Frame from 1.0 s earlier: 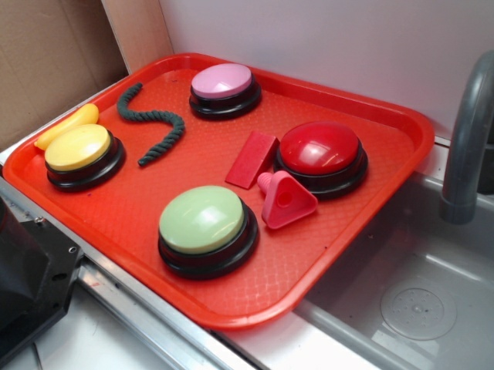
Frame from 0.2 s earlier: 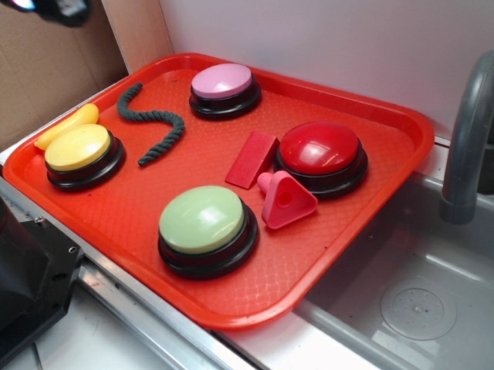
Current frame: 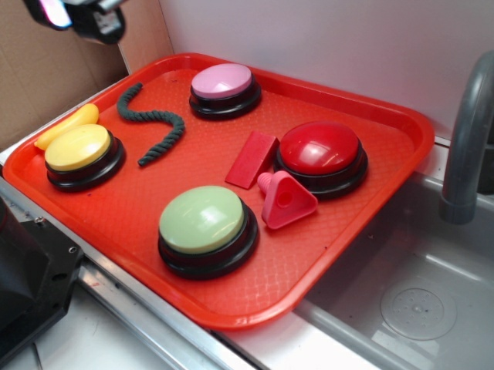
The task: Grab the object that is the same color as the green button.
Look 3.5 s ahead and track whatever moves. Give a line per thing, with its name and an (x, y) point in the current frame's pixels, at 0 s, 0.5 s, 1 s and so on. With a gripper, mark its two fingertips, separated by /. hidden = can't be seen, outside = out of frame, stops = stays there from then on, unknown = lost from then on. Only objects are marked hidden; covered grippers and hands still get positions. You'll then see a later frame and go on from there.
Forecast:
dark green rope: (152, 119) (152, 119) (152, 119) (153, 121) (154, 122) (154, 114) (153, 101) (155, 77)
robot's right gripper: (75, 30)/(115, 40) (136, 81)/(181, 90) (150, 114)/(196, 123) (154, 134)/(201, 142) (171, 141)/(202, 146) (176, 145)/(192, 147) (170, 108)/(184, 109) (152, 42)/(165, 44)

